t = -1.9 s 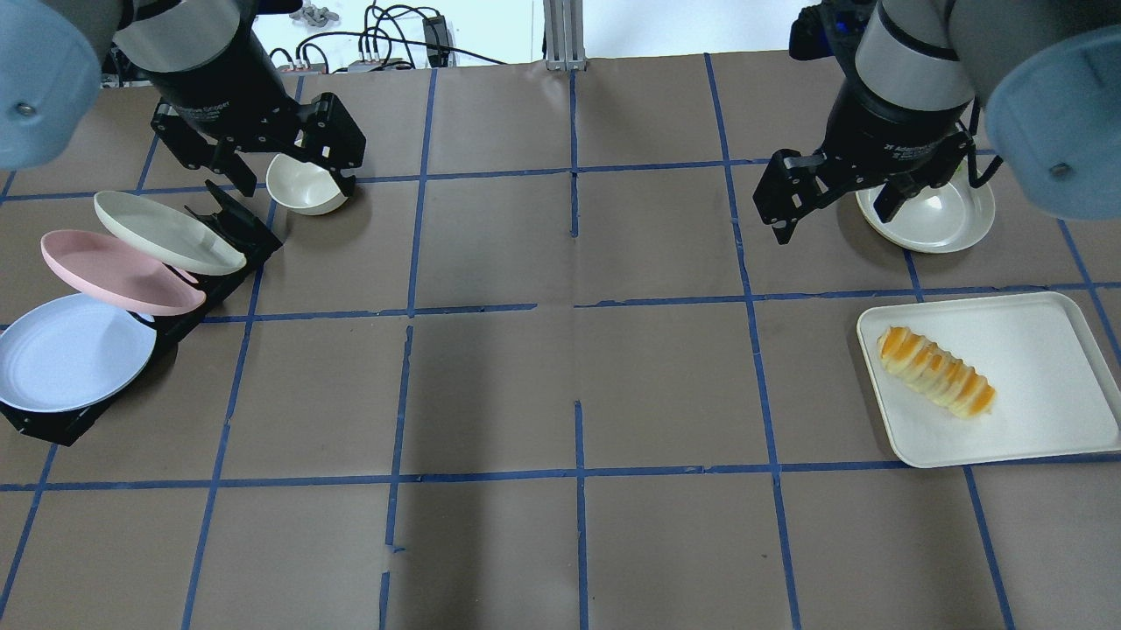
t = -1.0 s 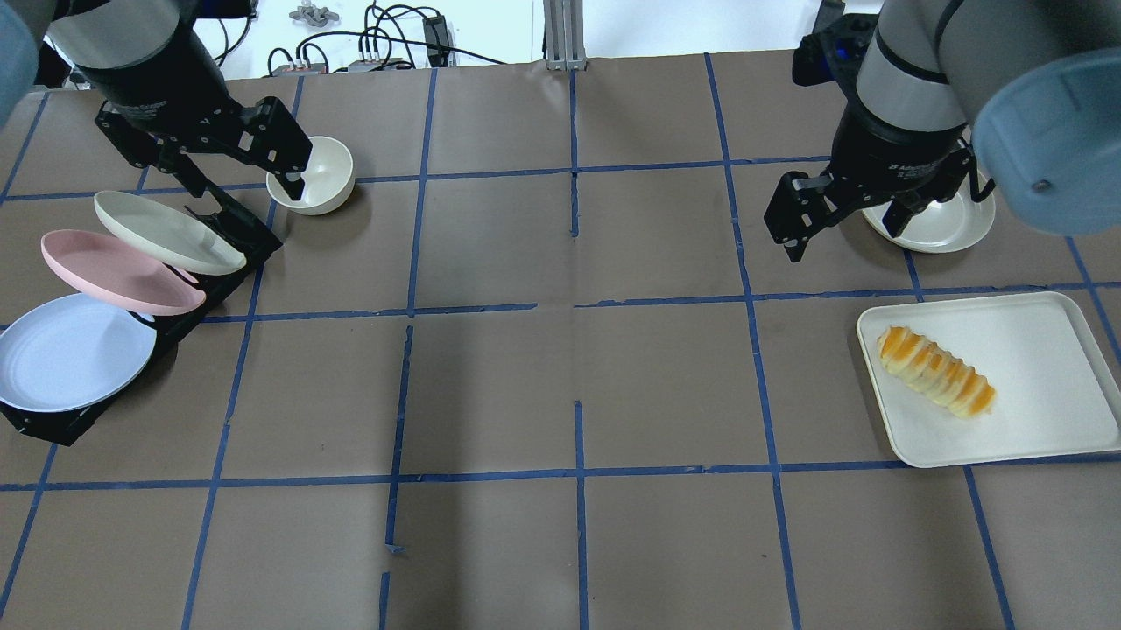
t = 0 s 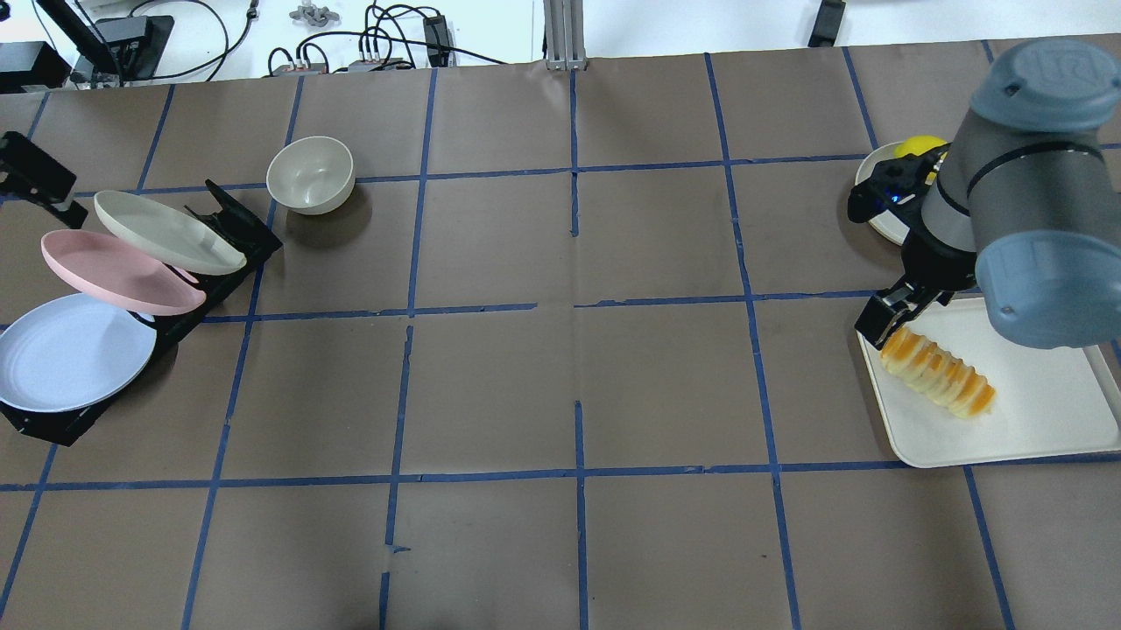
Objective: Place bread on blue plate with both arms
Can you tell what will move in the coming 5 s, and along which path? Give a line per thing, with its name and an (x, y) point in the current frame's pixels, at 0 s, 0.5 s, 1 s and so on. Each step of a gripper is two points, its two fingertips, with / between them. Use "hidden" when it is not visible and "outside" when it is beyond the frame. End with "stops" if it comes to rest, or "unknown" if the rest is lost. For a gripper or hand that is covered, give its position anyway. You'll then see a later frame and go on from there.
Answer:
blue plate: (74, 353) (74, 353) (74, 353) (74, 353) (74, 353) (73, 353) (72, 353) (43, 338) (7, 325) (2, 298) (67, 268)
bread roll: (935, 371) (935, 371) (935, 371) (935, 371) (935, 371) (935, 371) (934, 374) (940, 365) (969, 340) (970, 322) (963, 308)
robot's left gripper: (2, 219)/(85, 221) outside outside outside outside/(25, 333) (20, 340)/(37, 342) (24, 333)/(27, 334) outside outside outside outside
robot's right gripper: (875, 340)/(936, 301) (893, 360)/(951, 327) (903, 368)/(959, 341) (901, 370)/(953, 341) (898, 381)/(949, 352) (913, 390)/(964, 363) (922, 389)/(958, 371) (940, 375)/(948, 371) (971, 349)/(978, 347) (978, 330)/(986, 329) (961, 325)/(969, 325)

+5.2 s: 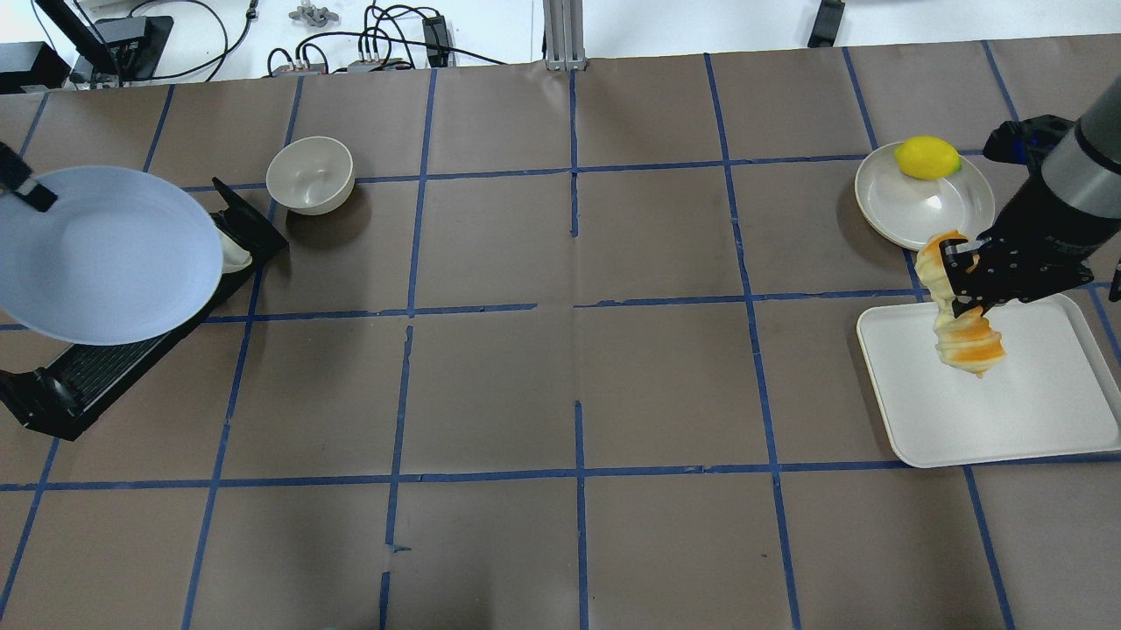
blue plate: (105, 256) (297, 260) (440, 271) (534, 271) (572, 271) (576, 279) stops
bread roll: (958, 303) (926, 272) (879, 253) (819, 244) (772, 246) (770, 249) (745, 256) (680, 259) (633, 269) (601, 285) (585, 284)
robot's left gripper: (43, 203)/(47, 205) (245, 217)/(249, 218) (388, 235)/(391, 235) (485, 240)/(489, 241) (521, 242)/(525, 243) (507, 234)/(528, 235) (454, 204)/(507, 204) (420, 193)/(477, 194) (361, 185)/(428, 191) (298, 184)/(377, 191) (286, 188)/(369, 194)
robot's right gripper: (957, 313)/(966, 314) (927, 279)/(937, 280) (880, 261)/(889, 262) (812, 247)/(821, 247) (770, 252)/(779, 251) (768, 256)/(777, 255) (743, 264)/(752, 263) (676, 259)/(684, 257) (632, 263)/(638, 262) (600, 281)/(605, 280) (582, 279)/(587, 277)

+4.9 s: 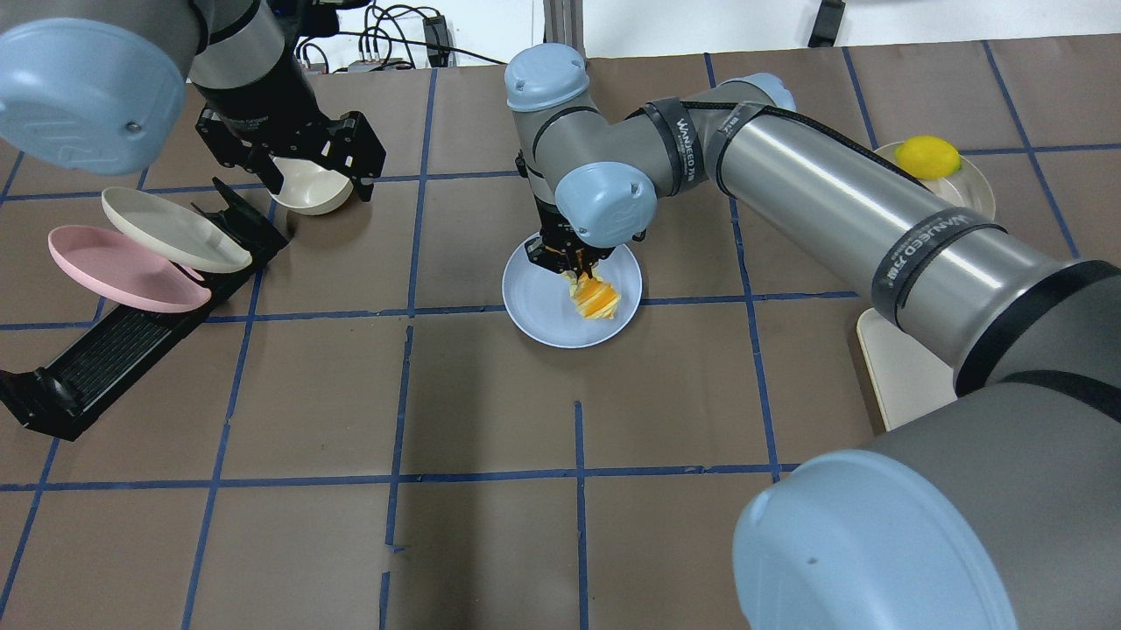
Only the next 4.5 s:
bread roll: (585, 283) (583, 285) (576, 287) (559, 292) stops
robot's right gripper: (583, 279)/(588, 277) (582, 282)/(587, 280) (568, 280)/(593, 272) (549, 276)/(609, 257) (587, 228)/(651, 209) (665, 166)/(736, 147) (766, 145)/(853, 134) (806, 196)/(899, 196) (800, 244)/(895, 243) (780, 238)/(874, 232)

